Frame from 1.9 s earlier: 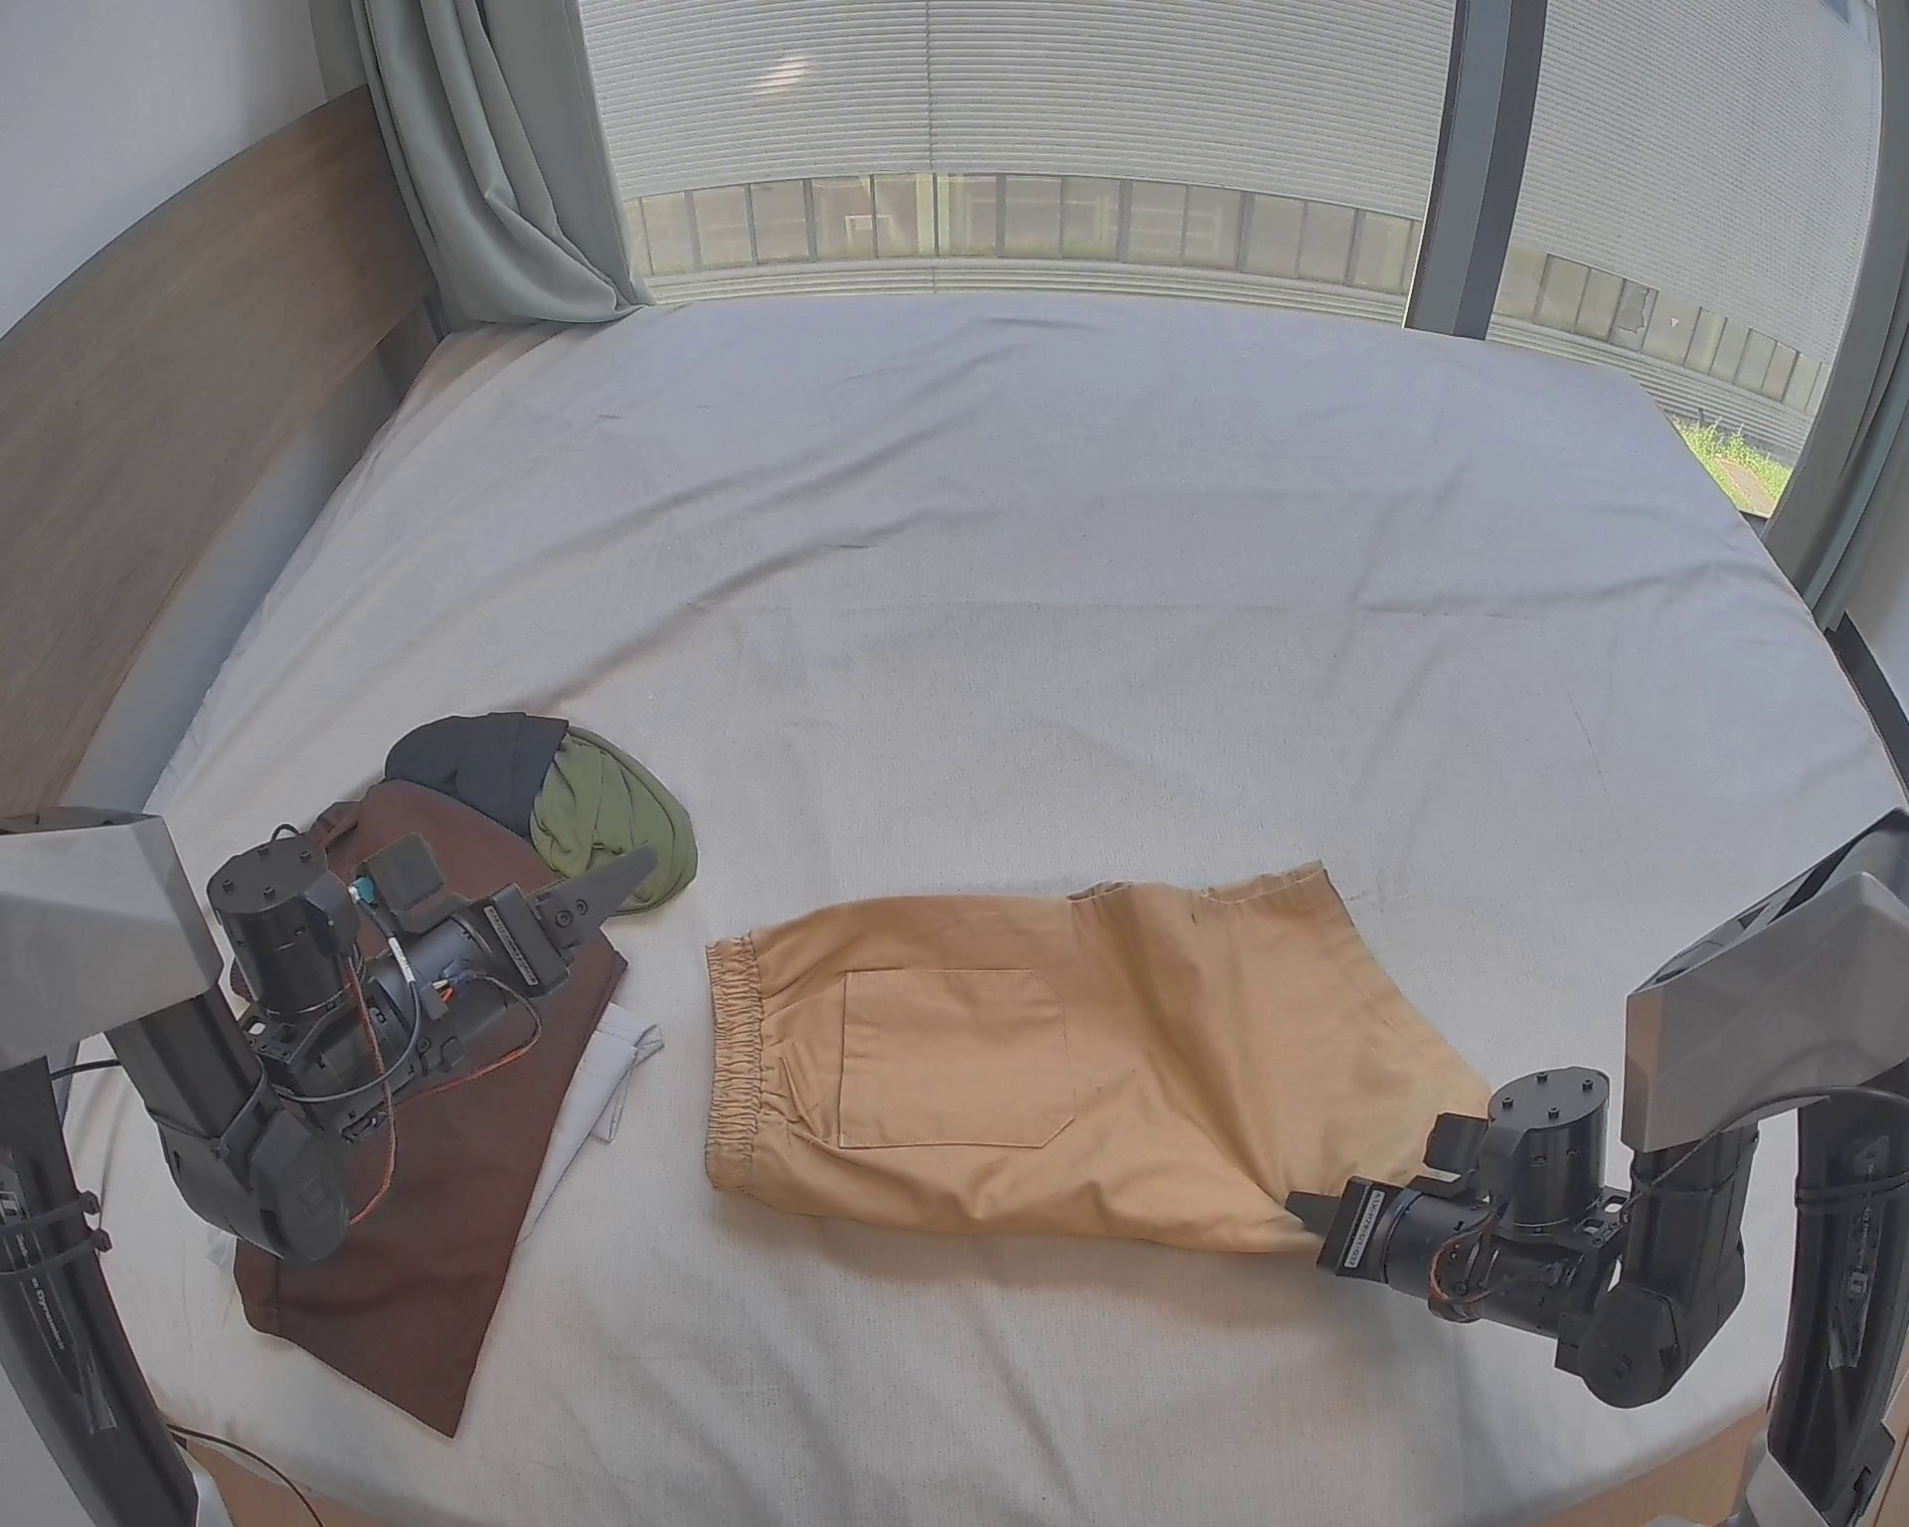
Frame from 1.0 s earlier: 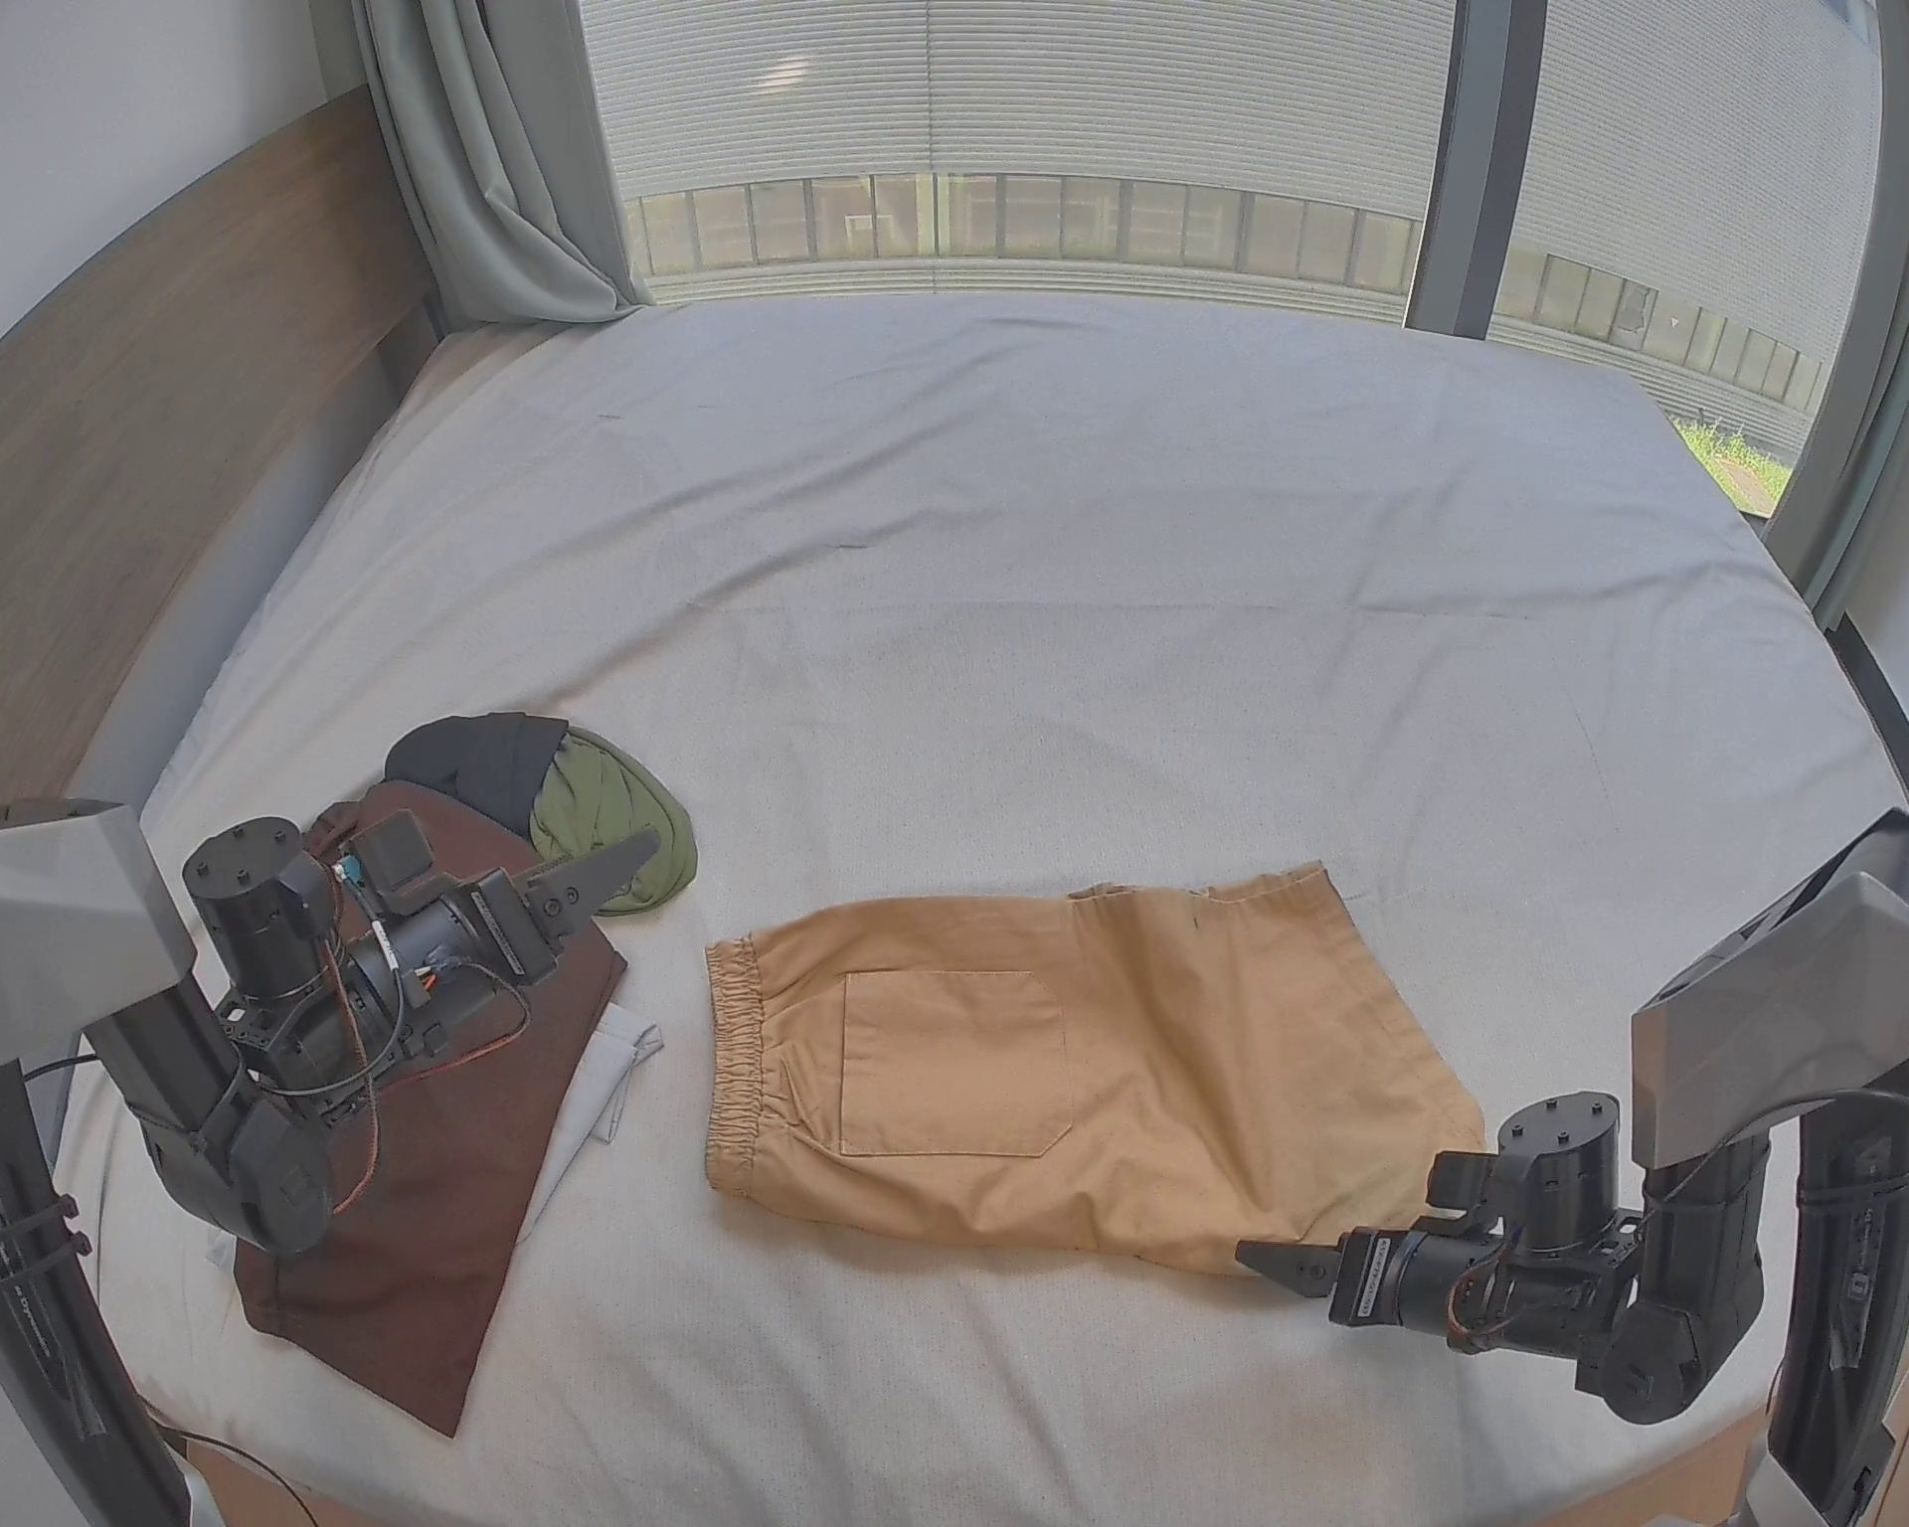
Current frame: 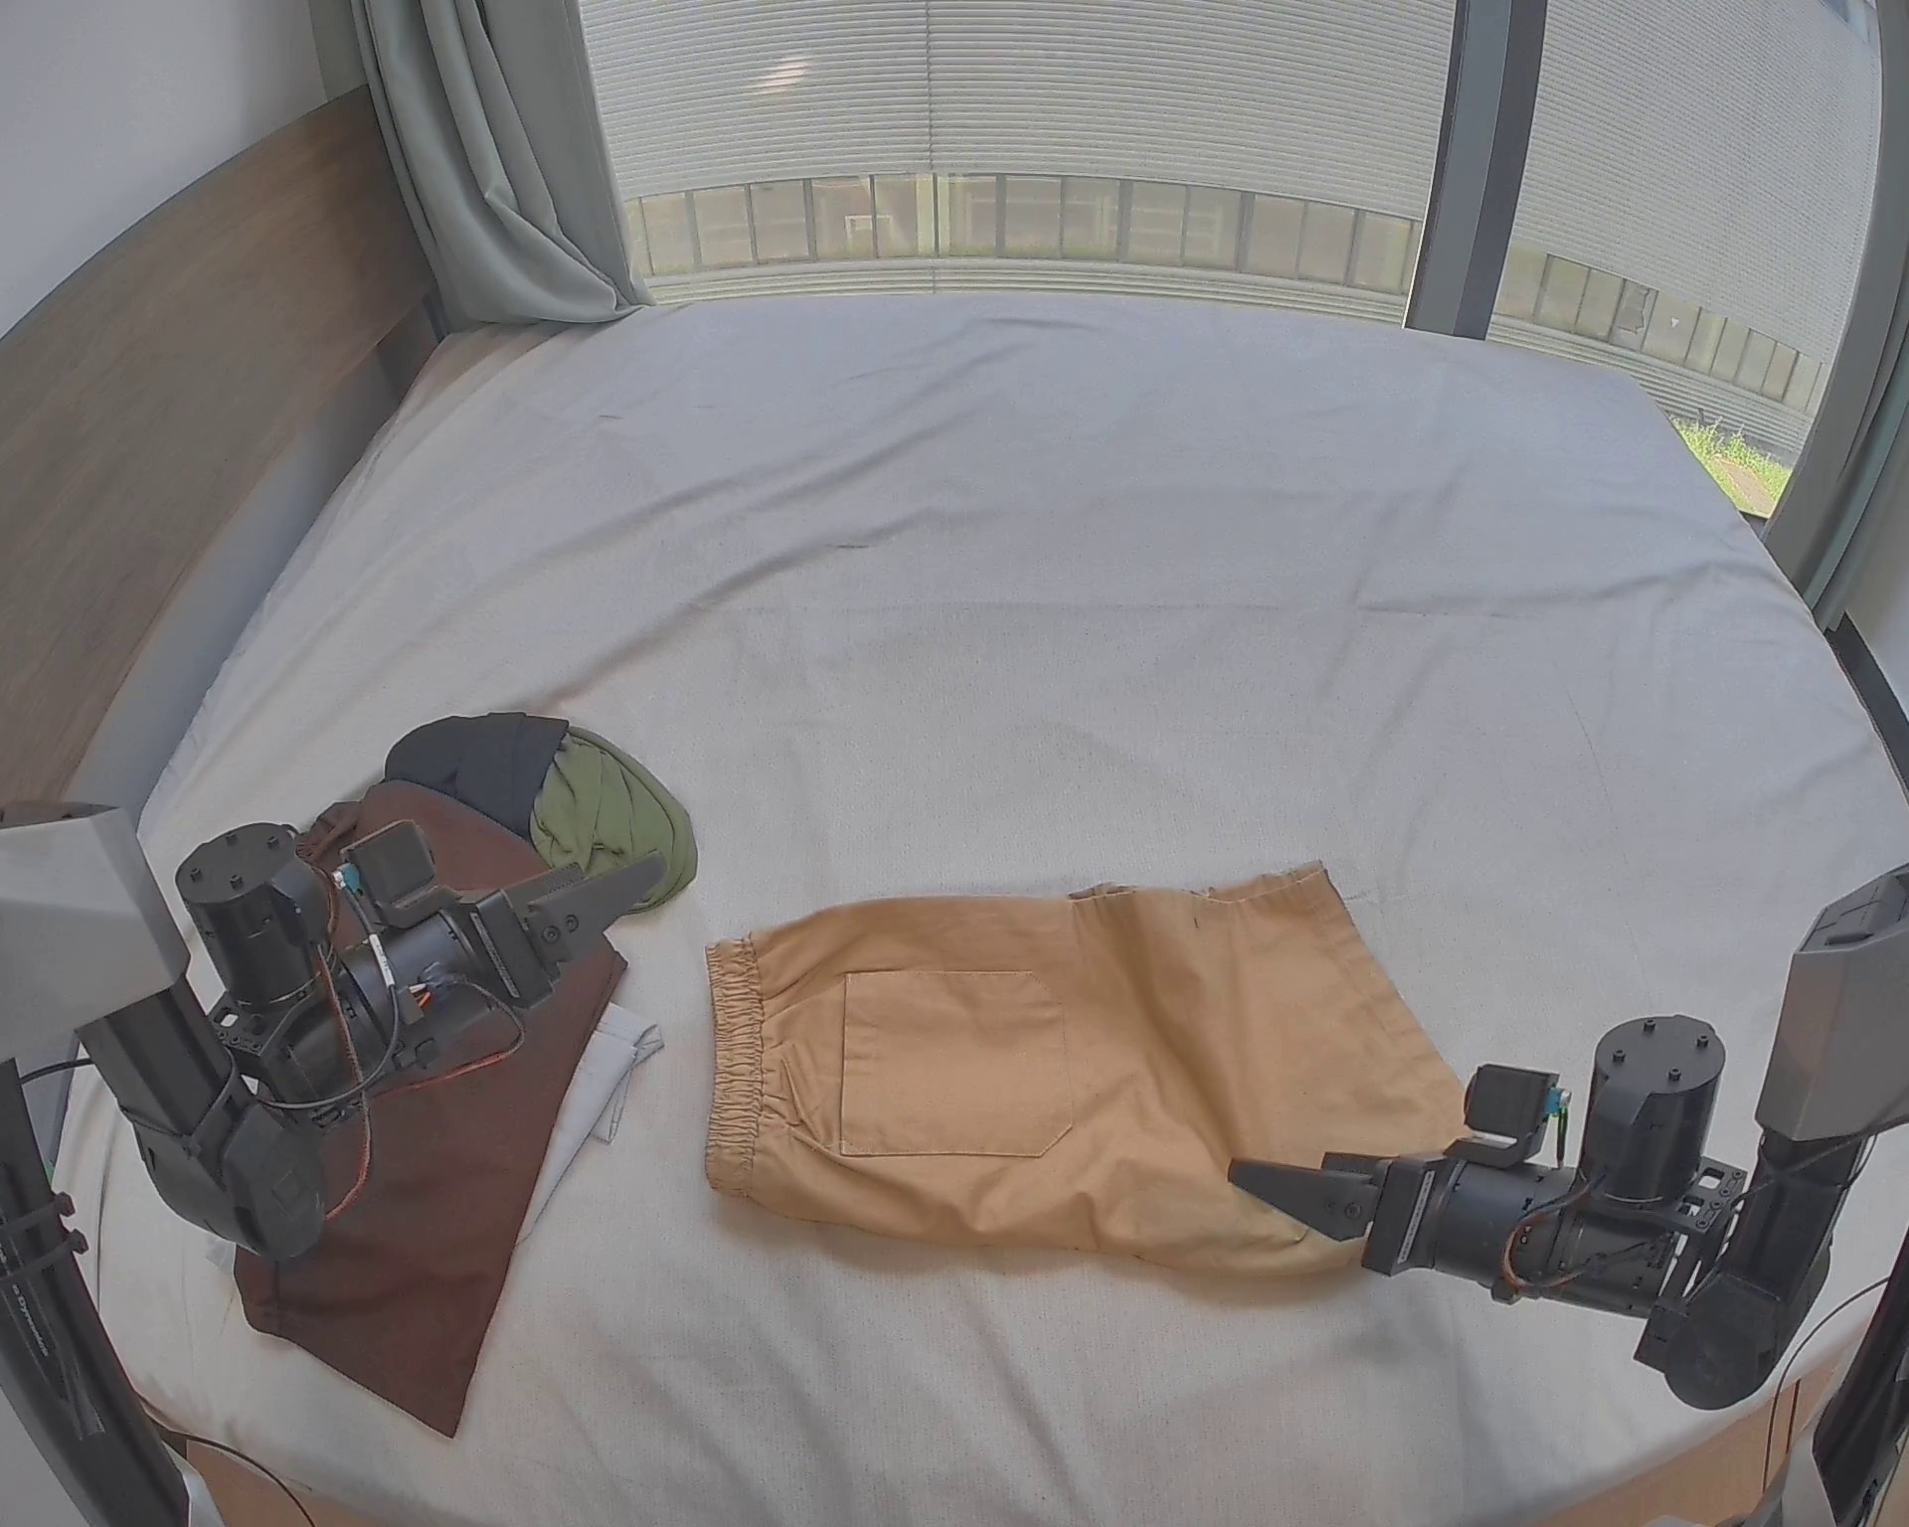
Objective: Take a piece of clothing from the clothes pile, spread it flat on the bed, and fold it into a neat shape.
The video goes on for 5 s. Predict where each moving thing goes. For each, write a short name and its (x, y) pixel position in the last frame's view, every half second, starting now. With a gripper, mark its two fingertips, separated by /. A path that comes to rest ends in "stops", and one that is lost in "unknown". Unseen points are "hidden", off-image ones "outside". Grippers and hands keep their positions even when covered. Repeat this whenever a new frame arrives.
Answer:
tan shorts: (1092, 1074) (1092, 1074) (1092, 1074) (1092, 1074) (1092, 1074) (1092, 1074) (1092, 1073) (1086, 1072) (1041, 1081) (1008, 1089) (991, 1099)
robot's left gripper: (581, 875)/(661, 868) (603, 948)/(675, 945) (635, 1032)/(707, 1024) (671, 1117)/(745, 1108) (716, 1177)/(791, 1162) (744, 1140)/(817, 1083) (776, 1096)/(845, 1032) (792, 1068)/(802, 1058) (722, 1058)/(730, 1049) (673, 1091)/(681, 1085) (649, 1085)/(657, 1079)

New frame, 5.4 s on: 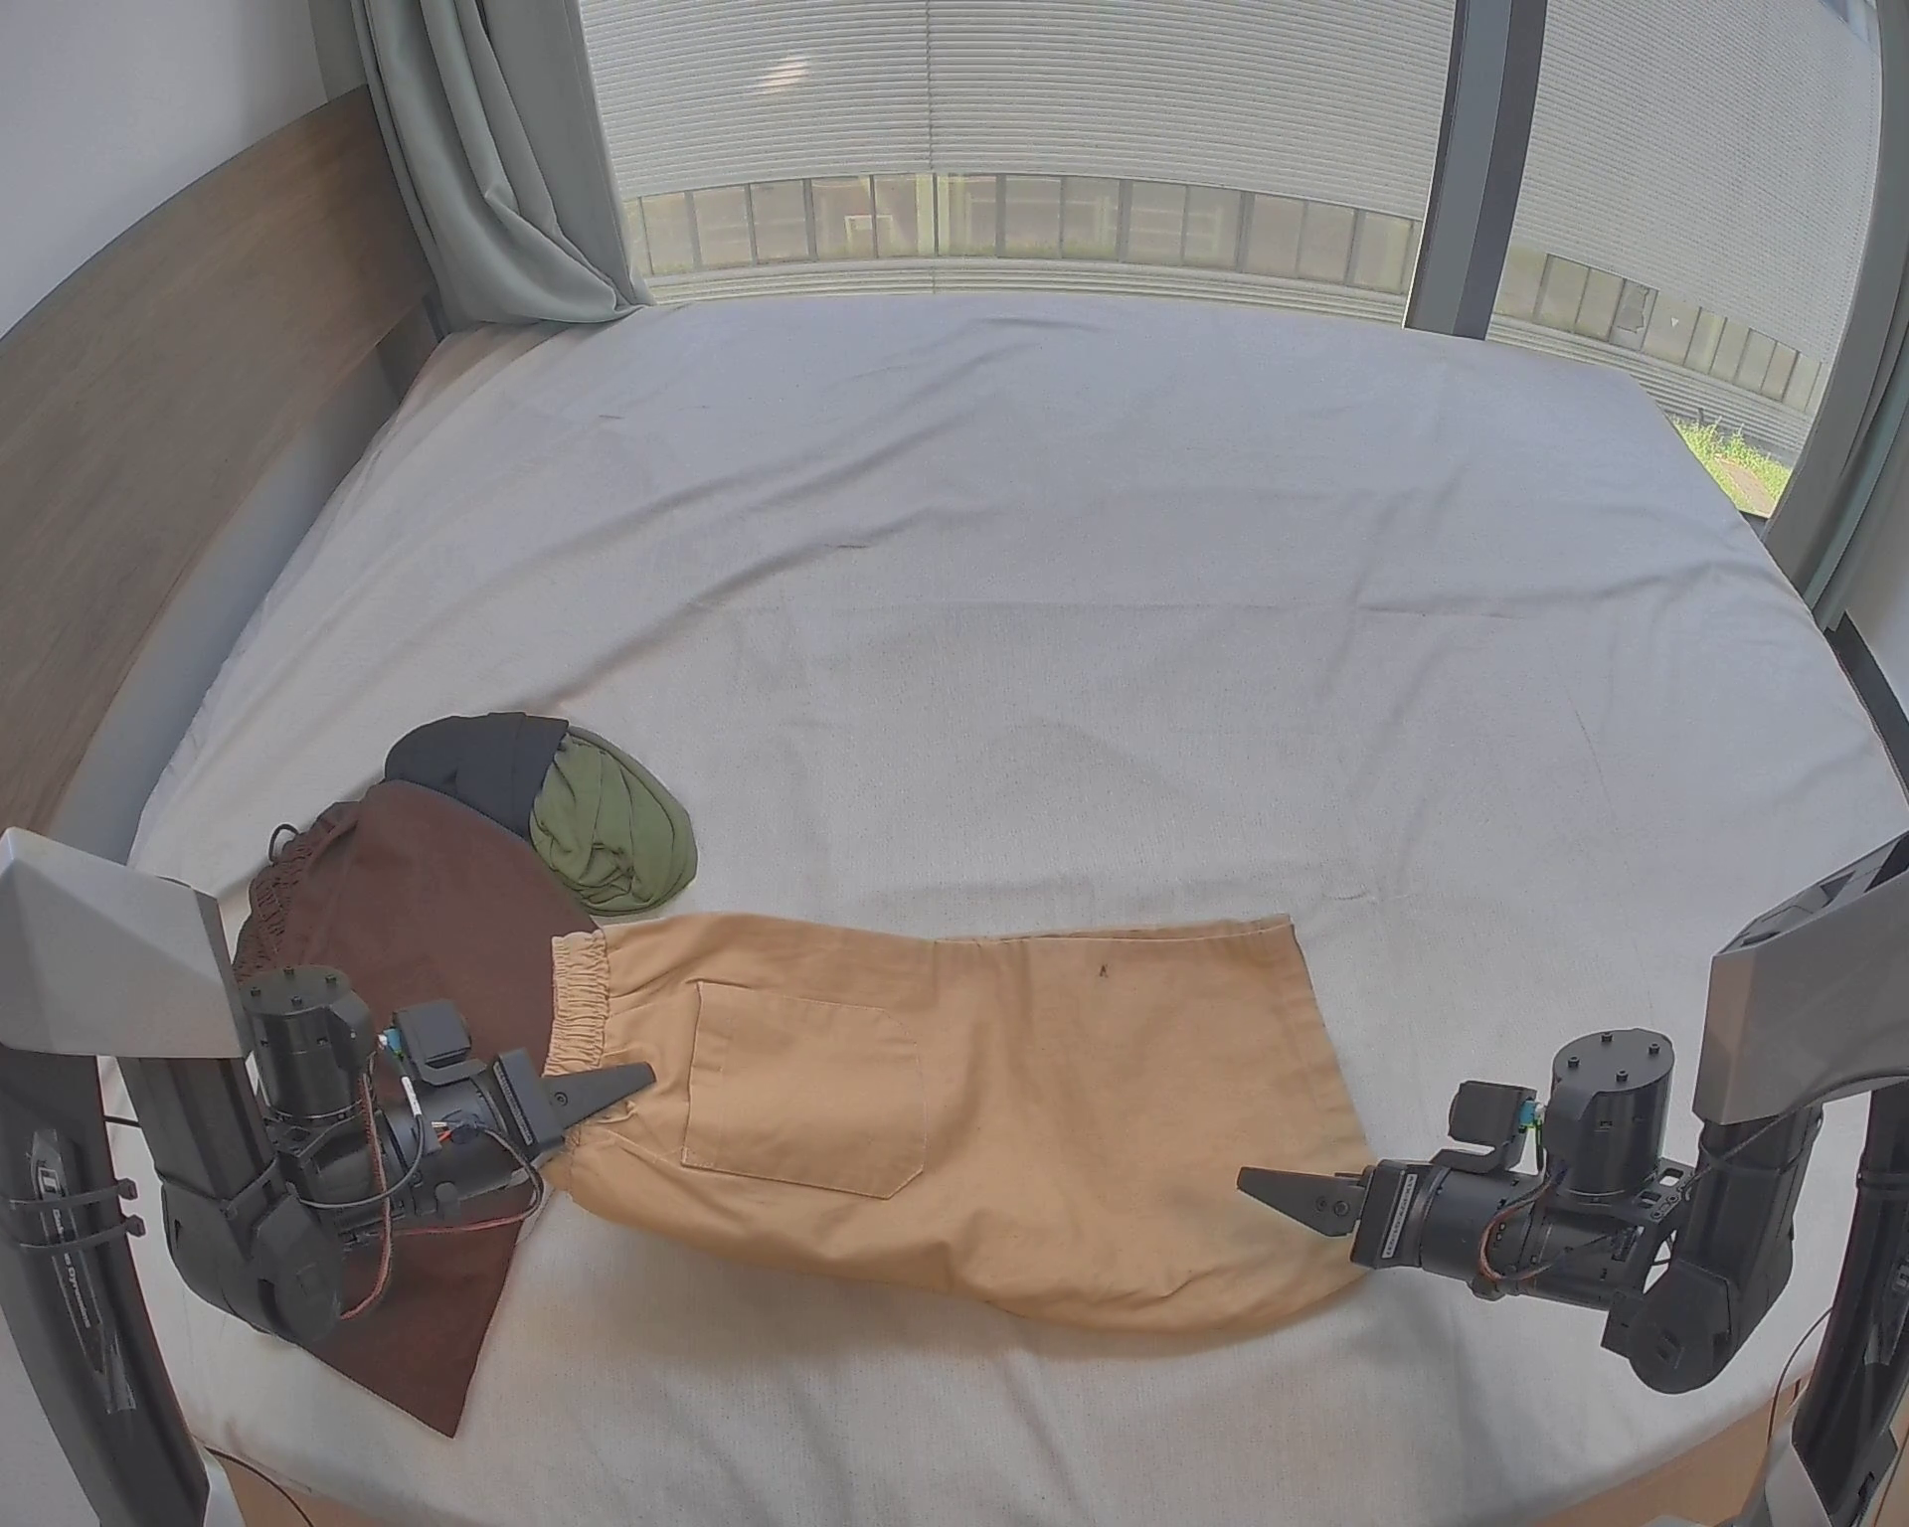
tan shorts: (978, 1106) (988, 1108) (1005, 1110) (1039, 1108) (1074, 1102) (1104, 1095) (1138, 1098) (1155, 1110) (1162, 1124) stops
robot's left gripper: (640, 1082)/(648, 1076) (658, 1070)/(666, 1065) (717, 1046)/(727, 1041) (795, 1036)/(805, 1032) (866, 1007)/(878, 1003) (939, 991)/(951, 987) (1034, 992)/(1045, 988) (1112, 1021)/(1123, 1015) (1155, 1061)/(1167, 1055) (1175, 1055)/(1187, 1050) (1161, 1050)/(1217, 1024)
robot's right gripper: (1244, 1171)/(1336, 1174) (1244, 1168)/(1336, 1172) (1244, 1168)/(1335, 1171) (1245, 1163)/(1336, 1166) (1254, 1140)/(1344, 1145) (1270, 1105)/(1358, 1114) (1286, 1070)/(1371, 1084) (1307, 1027)/(1389, 1047) (1316, 1012)/(1397, 1035) stops

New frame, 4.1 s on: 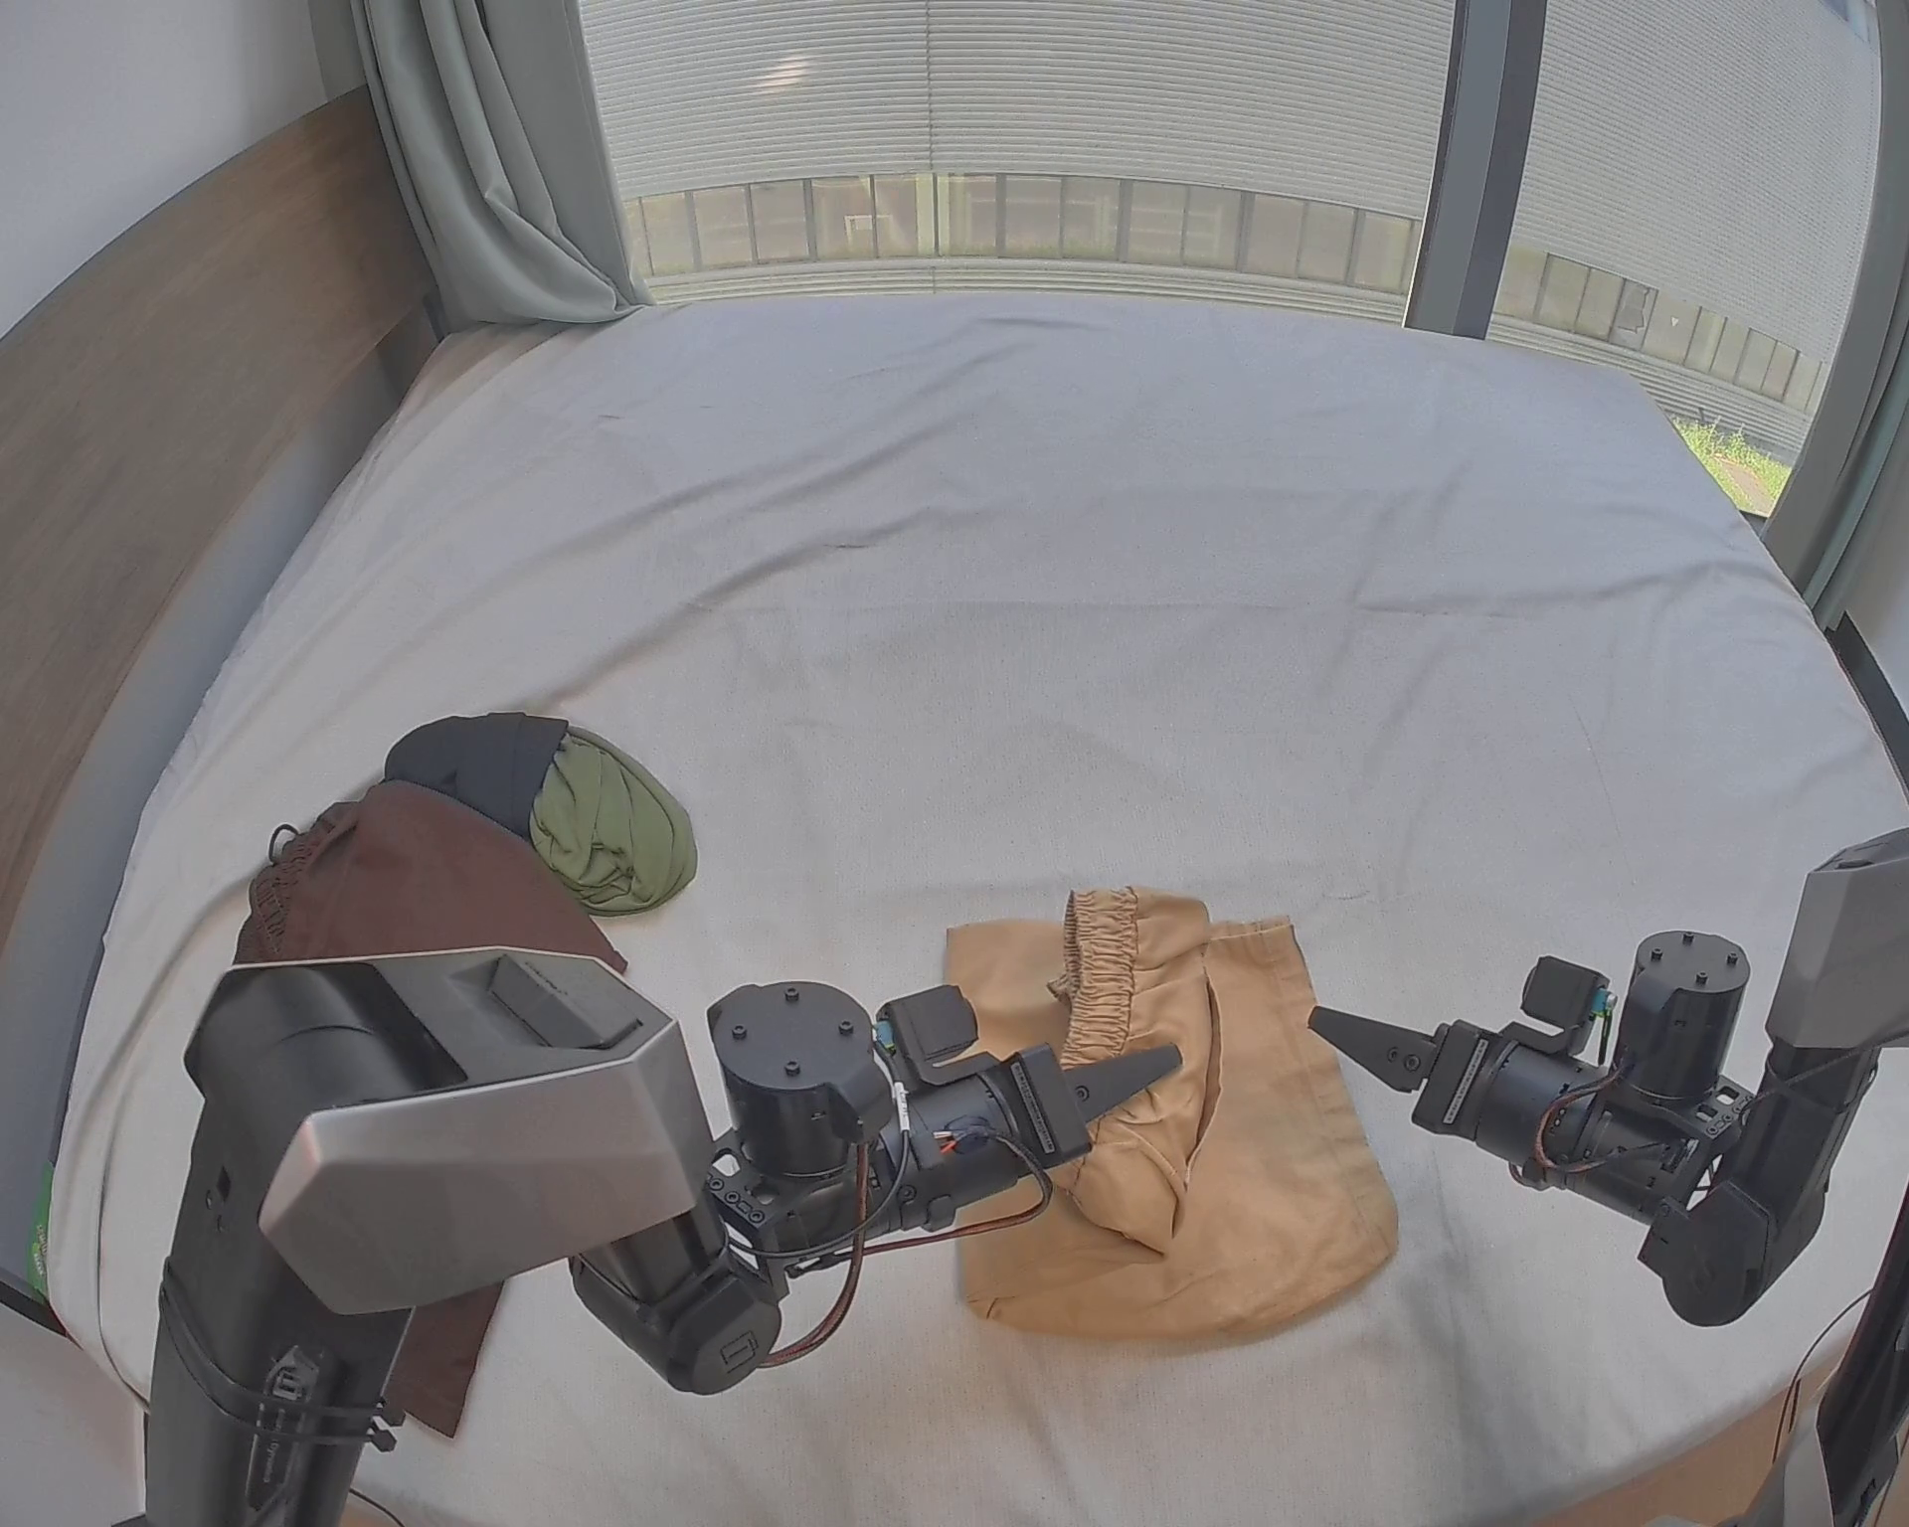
robot's left gripper: (1160, 1062)/(1172, 1057) (1180, 1050)/(1192, 1045) (1150, 1058)/(1230, 1022) (1130, 1079)/(1224, 1053) (1072, 1059)/(1164, 1026) (981, 1036)/(1076, 1015) (915, 1034)/(1004, 1029) (873, 1022)/(967, 1040) (859, 1010)/(956, 1040) stops
robot's right gripper: (1317, 1012)/(1397, 1035) (1317, 1011)/(1397, 1034) (1318, 1011)/(1398, 1034) (1316, 1015)/(1396, 1038) (1284, 1061)/(1369, 1076) (1254, 1149)/(1343, 1157) (1244, 1231)/(1338, 1236) (1260, 1101)/(1346, 1113) (1284, 1044)/(1364, 1072) (1310, 1067)/(1389, 1103) (1306, 1078)/(1387, 1111)

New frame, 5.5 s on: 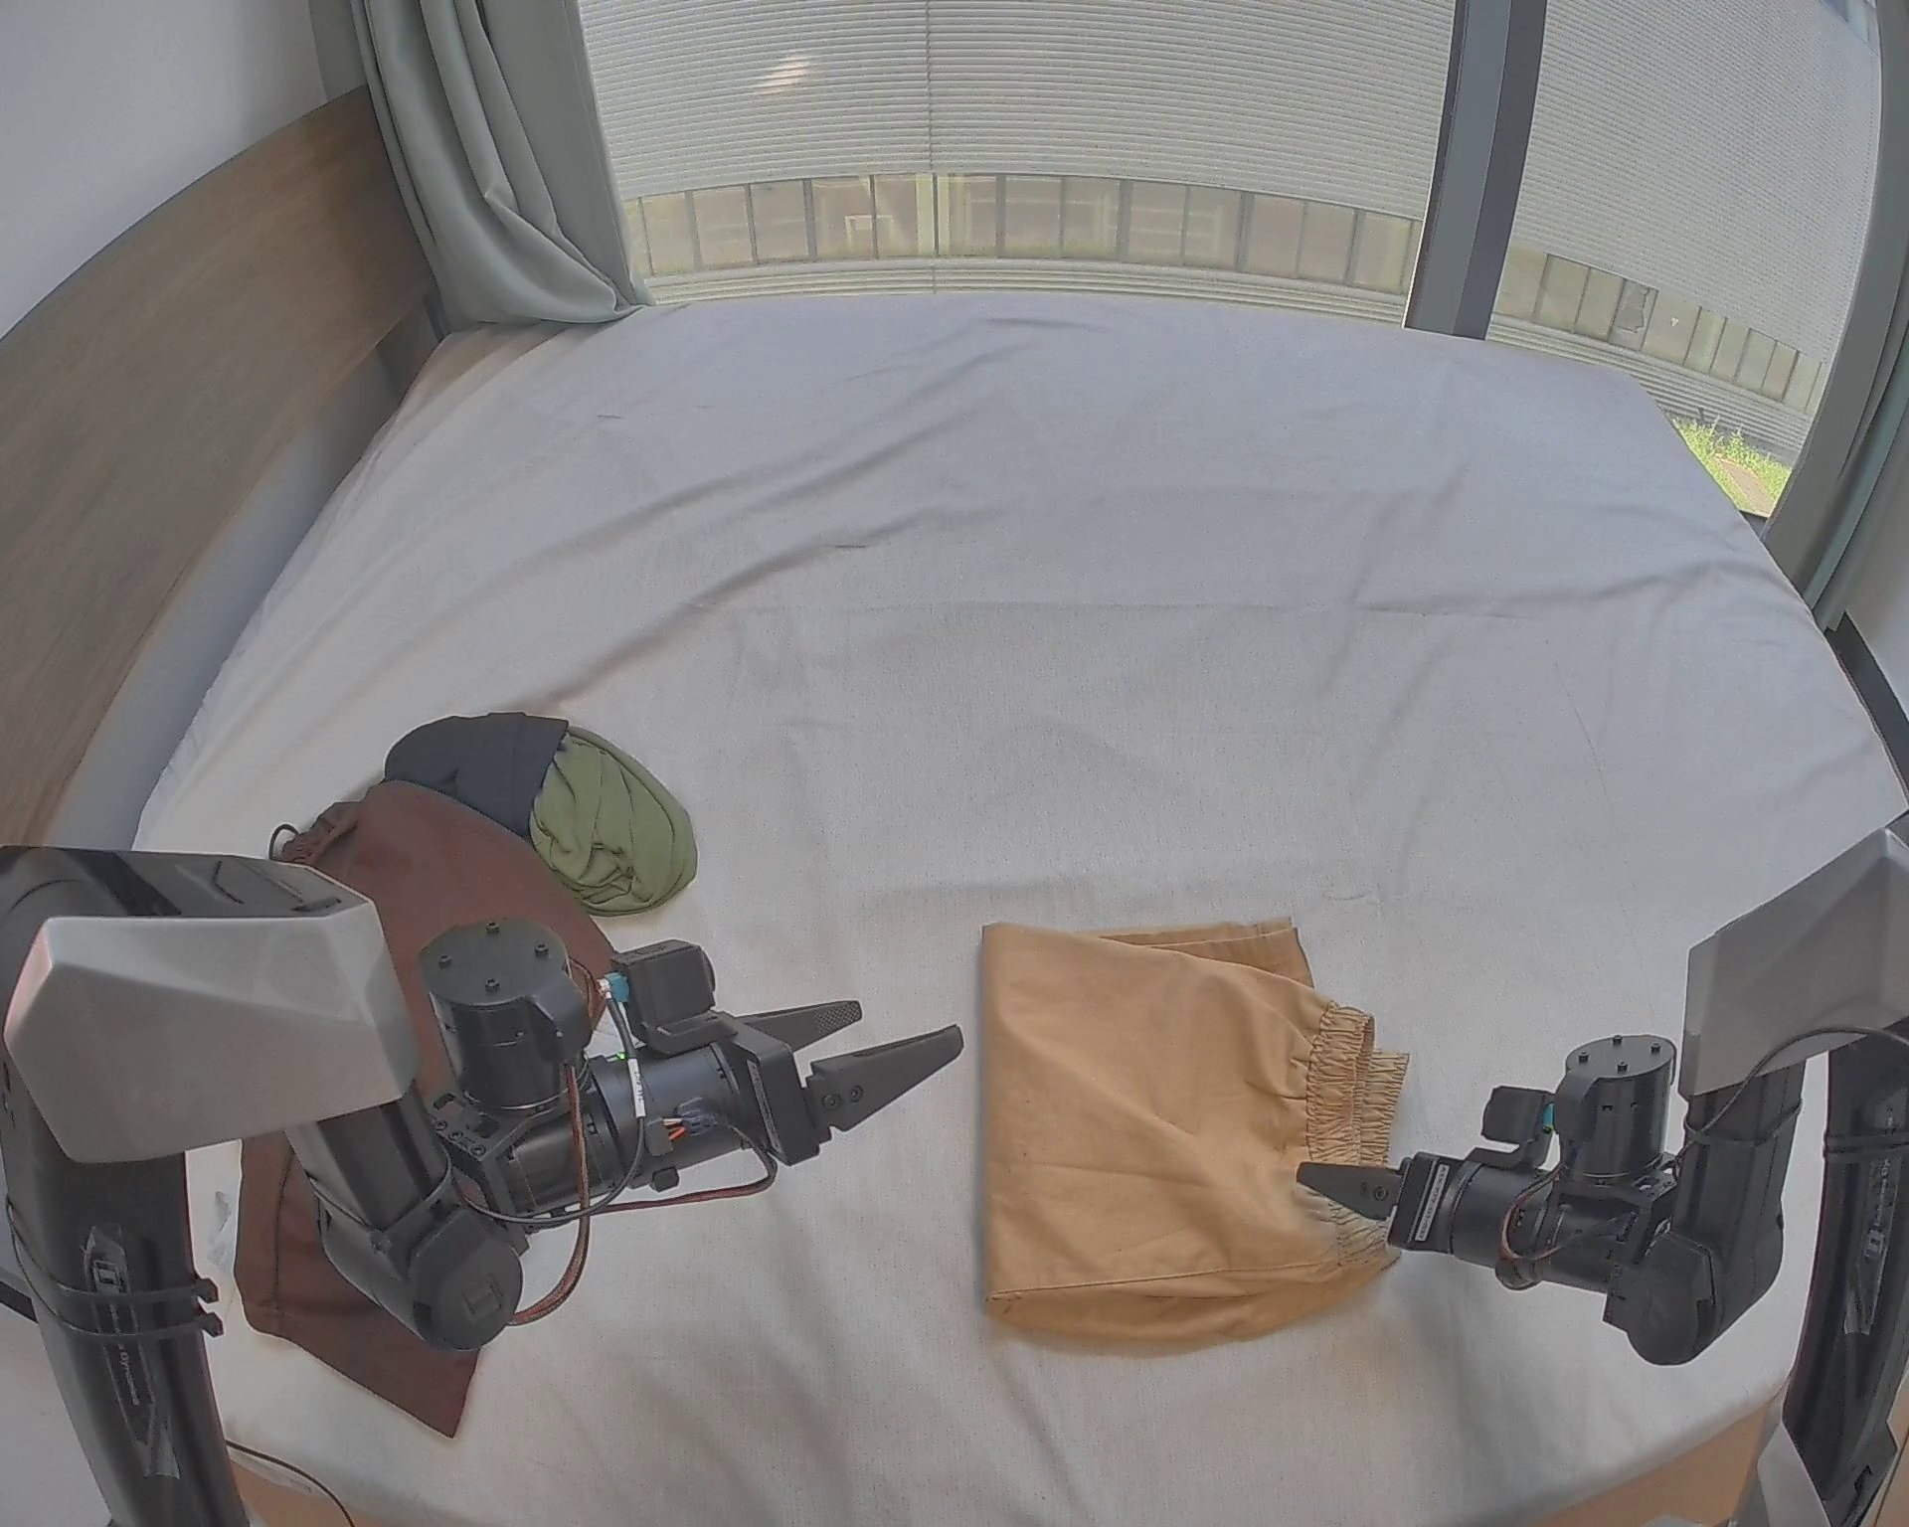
tan shorts: (1178, 1136) (1178, 1136) (1177, 1135) (1175, 1134) (1175, 1130) (1174, 1126) (1171, 1115) (1170, 1103) (1178, 1073) (1170, 1014) (1134, 916)
robot's left gripper: (857, 1012)/(954, 1043) (856, 1012)/(953, 1042) (857, 1013)/(955, 1048) (857, 1015)/(954, 1052) (855, 1014)/(954, 1051) (841, 1006)/(940, 1052) (829, 997)/(929, 1041) (823, 988)/(922, 1032) (812, 984)/(912, 1026) (793, 972)/(893, 1013) (778, 961)/(877, 1001)
robot's right gripper: (1304, 1168)/(1392, 1182) (1273, 1227)/(1365, 1236) (1249, 1213)/(1338, 1231) (1256, 1204)/(1335, 1221) (1287, 1211)/(1306, 1215) (1287, 1191)/(1306, 1194) (1273, 1166)/(1293, 1169) (1273, 1124)/(1292, 1128) (1272, 1080)/(1289, 1083) (1247, 940)/(1260, 944) (1213, 828)/(1223, 834)

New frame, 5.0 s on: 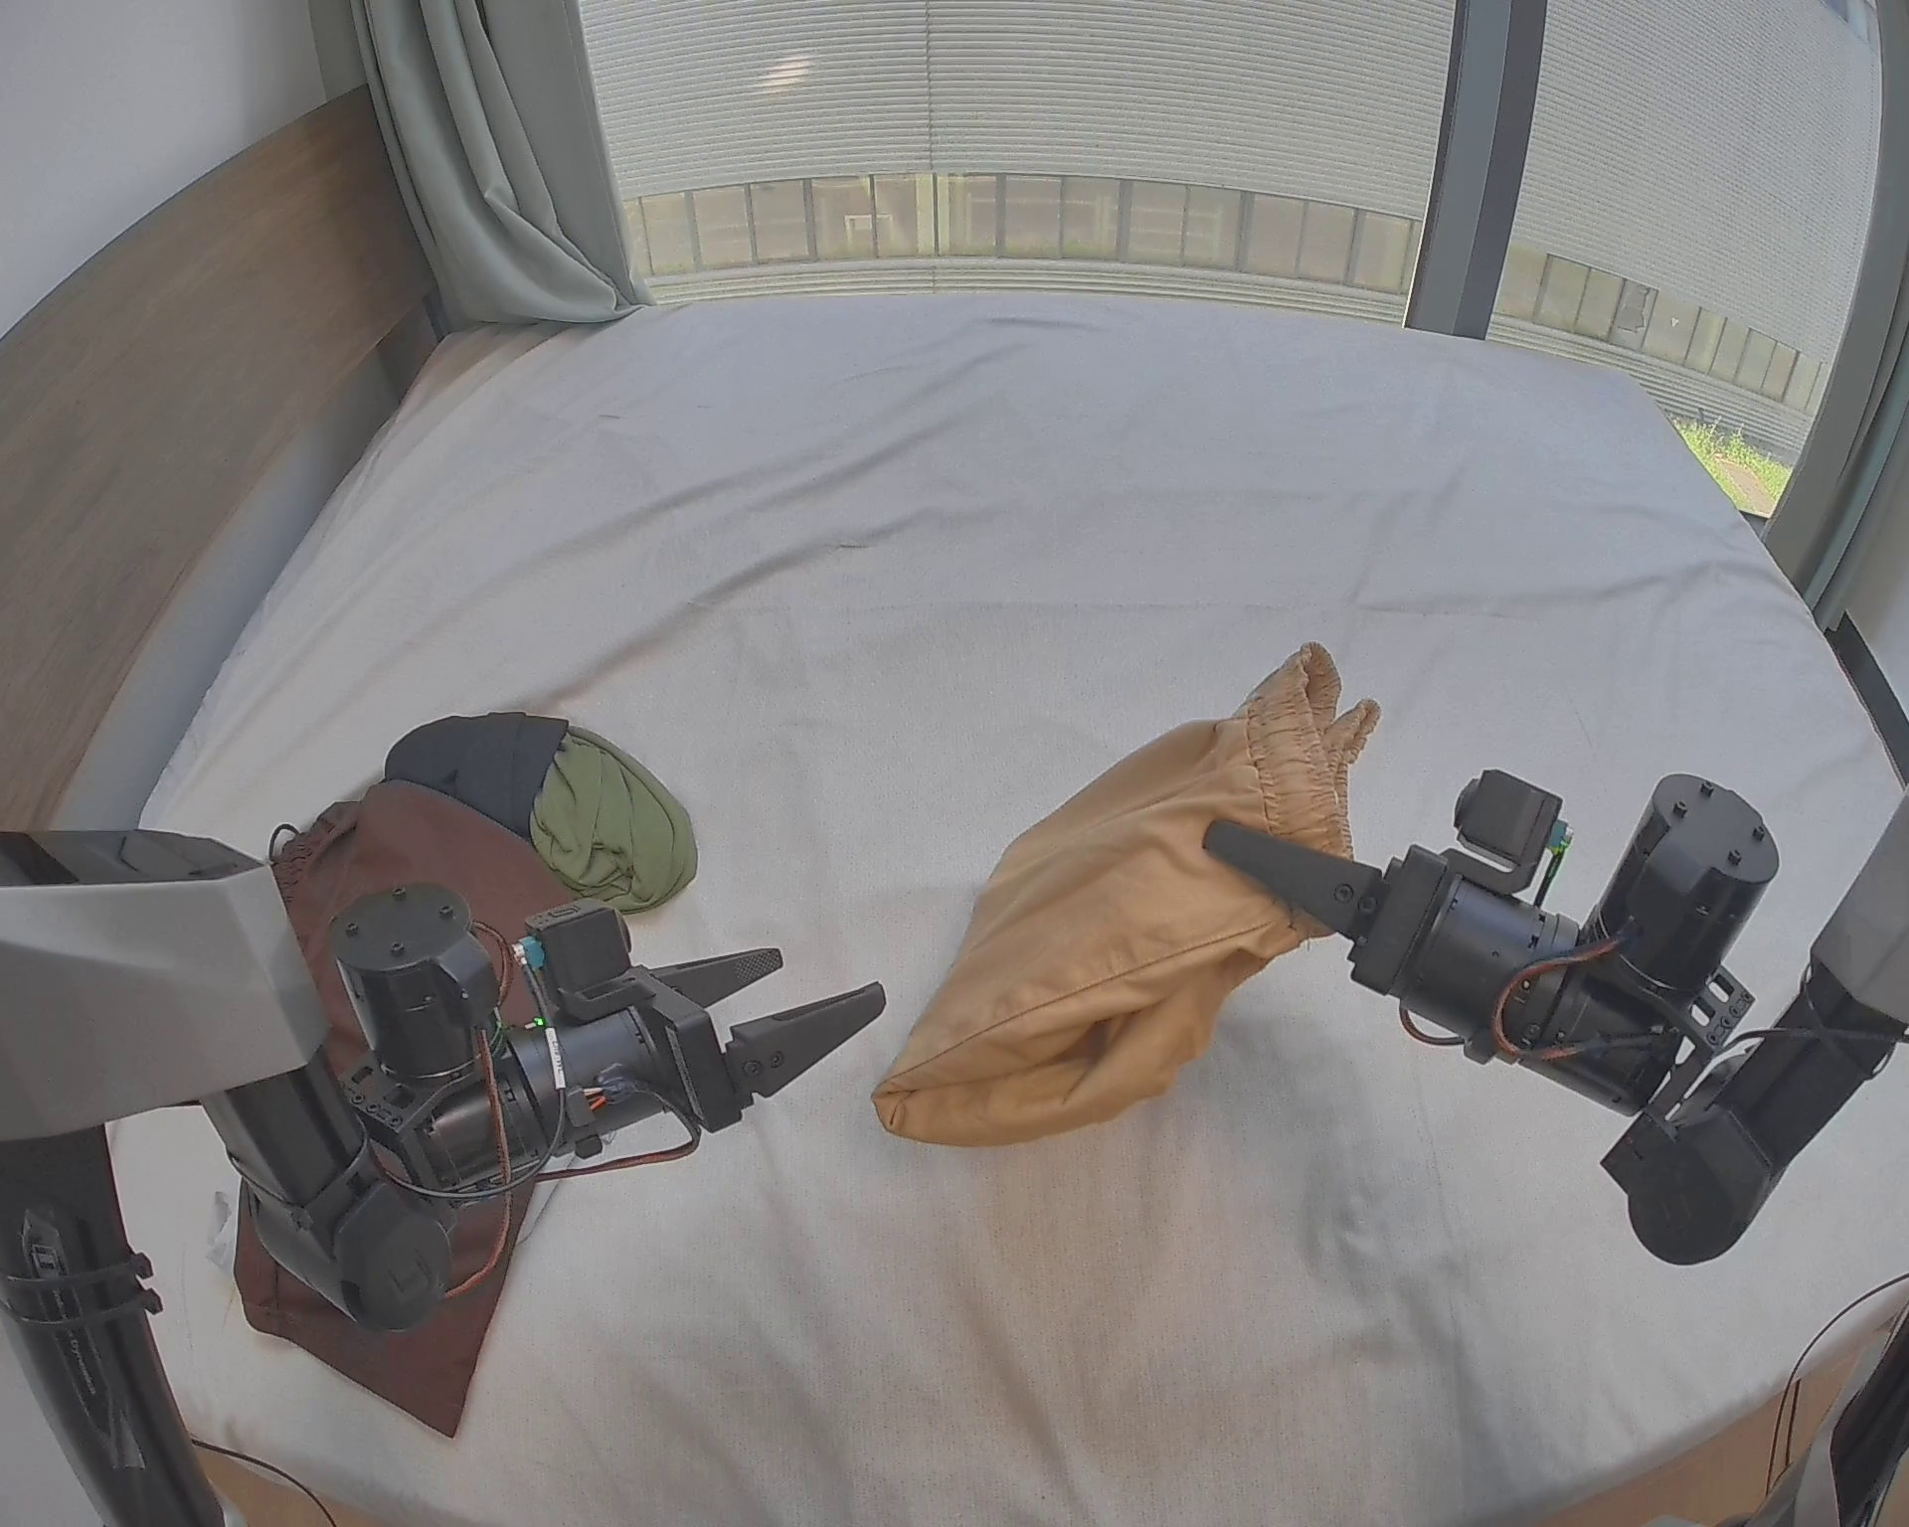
tan shorts: (1134, 916) (1098, 805) (1053, 704) (1042, 714) (1027, 714) (1008, 707) (1031, 794) (1039, 843) (1046, 861) stops
robot's left gripper: (778, 961)/(877, 1001) (749, 941)/(846, 976) (714, 903)/(808, 934) (699, 893)/(792, 921) (699, 895)/(793, 923) (701, 898)/(794, 925) (701, 896)/(794, 923) (702, 891)/(795, 918) (703, 889)/(796, 916) (701, 878)/(794, 904) (697, 870)/(789, 894)
robot's right gripper: (1213, 828)/(1223, 834) (1150, 708)/(1162, 718) (1118, 598)/(1129, 611) (1091, 639)/(1103, 651) (1071, 554)/(1083, 568) (1059, 616)/(1072, 628) (1115, 756)/(1127, 767) (1131, 867)/(1143, 875) (1135, 876)/(1180, 906) (1230, 761)/(1278, 808) (1147, 742)/(1201, 785)

